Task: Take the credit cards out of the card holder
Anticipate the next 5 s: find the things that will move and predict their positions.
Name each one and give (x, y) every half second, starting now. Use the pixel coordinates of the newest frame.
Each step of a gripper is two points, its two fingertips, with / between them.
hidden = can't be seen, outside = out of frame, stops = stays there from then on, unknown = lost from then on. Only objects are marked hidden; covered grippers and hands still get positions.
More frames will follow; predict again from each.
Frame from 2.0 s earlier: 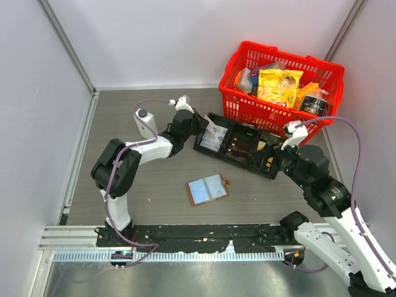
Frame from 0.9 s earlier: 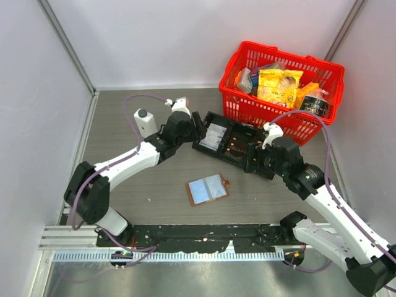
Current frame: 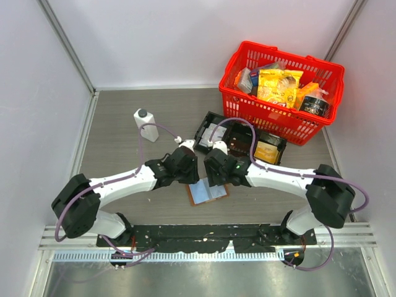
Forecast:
brown card holder: (207, 189) (207, 190) (207, 190) (201, 194) (199, 196) stops
credit card with black stripe: (216, 186) (216, 187) (216, 187) (208, 192) (193, 196) stops
robot's left gripper: (194, 177)/(199, 178) (193, 189)/(197, 189) (193, 189)/(196, 189) (193, 190)/(195, 190) (186, 189)/(189, 189) (172, 181)/(176, 180) (185, 192)/(188, 192) (187, 195)/(188, 195) (191, 193)/(191, 193) (186, 193)/(186, 193) (182, 191)/(182, 191)
robot's right gripper: (210, 181)/(221, 178) (209, 184)/(221, 181) (208, 186)/(220, 183) (207, 191)/(213, 189) (189, 188)/(194, 187) (183, 191)/(189, 190) (193, 189)/(201, 188) (194, 192)/(200, 193) (197, 195)/(200, 196) (202, 195)/(202, 195) (203, 193)/(205, 193)

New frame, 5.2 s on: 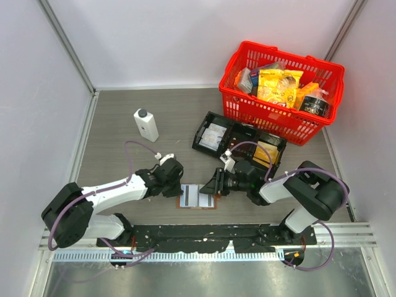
credit card with black stripe: (191, 196) (192, 196) (192, 196) (193, 196) (193, 196) (194, 196) (196, 198) (197, 198) (199, 198) stops
robot's left gripper: (182, 193)/(182, 193) (184, 194)/(184, 194) (182, 194)/(182, 194) (186, 188)/(186, 188) (187, 192)/(187, 192) (188, 192)/(188, 192) (189, 192)/(189, 192) (187, 192)/(187, 192) (191, 193)/(191, 193) stops

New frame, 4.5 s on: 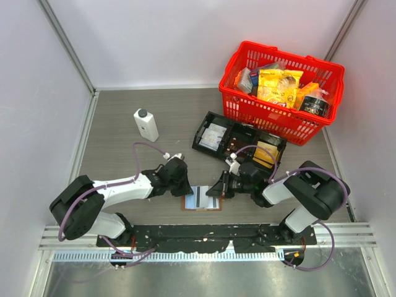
credit card with black stripe: (202, 197) (202, 197) (207, 196) (223, 177) hidden hidden hidden (213, 140) stops
robot's left gripper: (192, 192)/(192, 192) (192, 192)/(192, 192) (193, 192)/(193, 192) (190, 191)/(192, 191) (151, 155)/(167, 149) (111, 164)/(133, 155) (109, 165)/(132, 158) (109, 165)/(132, 158) (114, 165)/(137, 159) (145, 172)/(165, 169) (180, 186)/(194, 186)
robot's right gripper: (207, 193)/(207, 193) (205, 193)/(208, 194) (210, 192)/(210, 192) (225, 174)/(225, 174) (213, 146)/(213, 146) (205, 140)/(205, 140) (207, 141)/(207, 141) (208, 145)/(209, 141) (200, 150)/(204, 142) (207, 165)/(212, 161) (210, 185)/(214, 183)

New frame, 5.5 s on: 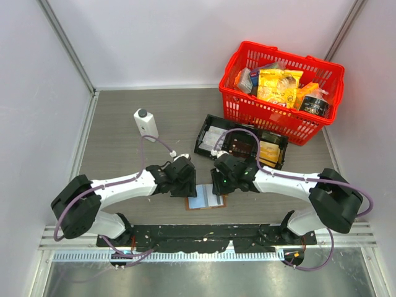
robot's left gripper: (185, 195)/(196, 195) (184, 198)/(194, 197) (200, 189)/(207, 189) (200, 193)/(205, 192) stops
robot's right gripper: (214, 192)/(218, 191) (219, 191)/(224, 190) (220, 189)/(225, 188) (222, 191)/(228, 190) (224, 193)/(230, 192) (221, 192)/(229, 190) (219, 189)/(226, 188) (218, 190)/(225, 189) (215, 188)/(223, 187) (216, 187)/(225, 185) (215, 183)/(224, 181)

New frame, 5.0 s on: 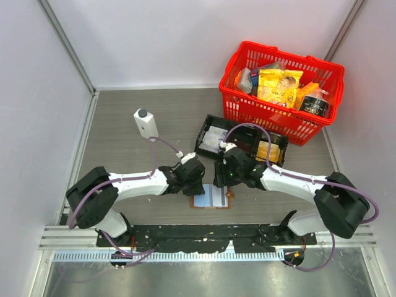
white VIP credit card: (219, 195) (219, 195) (219, 195) (218, 195) (217, 197) (212, 198) (202, 197) (196, 197) (196, 197) (198, 197) (200, 197)
robot's left gripper: (200, 193)/(204, 192) (200, 193)/(204, 192) (200, 193)/(204, 192) (199, 193)/(203, 192) (199, 193)/(203, 192) (199, 193)/(203, 192) (192, 193)/(196, 192) (180, 189)/(185, 188) (186, 191)/(190, 190) (191, 192)/(193, 192) (194, 192)/(195, 192)
robot's right gripper: (215, 183)/(224, 181) (214, 186)/(223, 184) (216, 186)/(225, 183) (216, 188)/(226, 184) (215, 187)/(223, 183) (213, 186)/(218, 184) (201, 187)/(207, 185) (188, 179)/(195, 178) (197, 180)/(202, 179) (205, 189)/(209, 190) (204, 191)/(207, 192)

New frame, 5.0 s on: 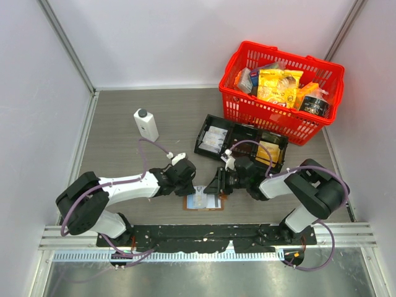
white VIP credit card: (200, 197) (202, 197) (203, 197) (207, 190) (215, 178) (222, 166) (223, 156) (220, 152) (210, 146) (211, 158) (210, 166)
robot's left gripper: (194, 192)/(194, 192) (194, 192)/(194, 192) (194, 192)/(194, 192) (194, 192)/(194, 192) (194, 192)/(194, 192) (184, 186)/(197, 182) (194, 164)/(204, 159) (206, 157)/(210, 155) (202, 148)/(202, 148) (203, 154)/(203, 154) (202, 163)/(202, 163)
robot's right gripper: (204, 192)/(207, 192) (207, 192)/(207, 192) (209, 191)/(211, 192) (206, 191)/(207, 191) (216, 188)/(216, 188) (228, 167)/(228, 167) (233, 150)/(233, 150) (226, 149)/(226, 149) (223, 150)/(226, 154) (220, 151)/(227, 148) (217, 157)/(217, 157)

